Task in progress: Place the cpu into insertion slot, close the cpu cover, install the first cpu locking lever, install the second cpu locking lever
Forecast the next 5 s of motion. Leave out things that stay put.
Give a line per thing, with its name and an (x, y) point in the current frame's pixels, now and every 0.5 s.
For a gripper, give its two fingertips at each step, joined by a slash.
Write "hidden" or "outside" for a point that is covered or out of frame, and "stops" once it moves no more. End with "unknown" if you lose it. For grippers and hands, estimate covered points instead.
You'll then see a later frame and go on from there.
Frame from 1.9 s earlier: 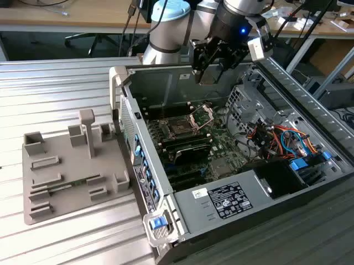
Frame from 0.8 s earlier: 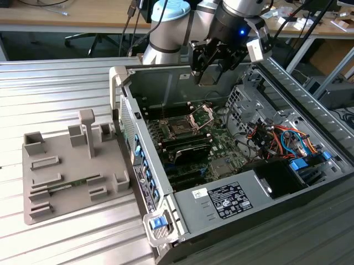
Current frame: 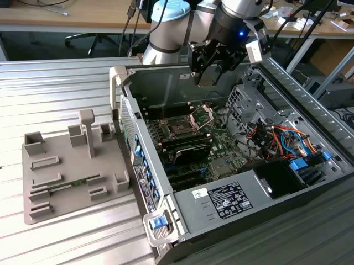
square silver CPU: (207, 81) (207, 82) (207, 83) (206, 84) (205, 86) (205, 86) (205, 88) (204, 90) (203, 91) stops
gripper: (213, 81)/(197, 82) (213, 81)/(197, 82) (212, 82)/(196, 83) (212, 83)/(196, 84) (212, 85)/(196, 86) (212, 87)/(196, 88) (211, 88)/(196, 90) (211, 89)/(195, 91) (209, 91)/(194, 93) stops

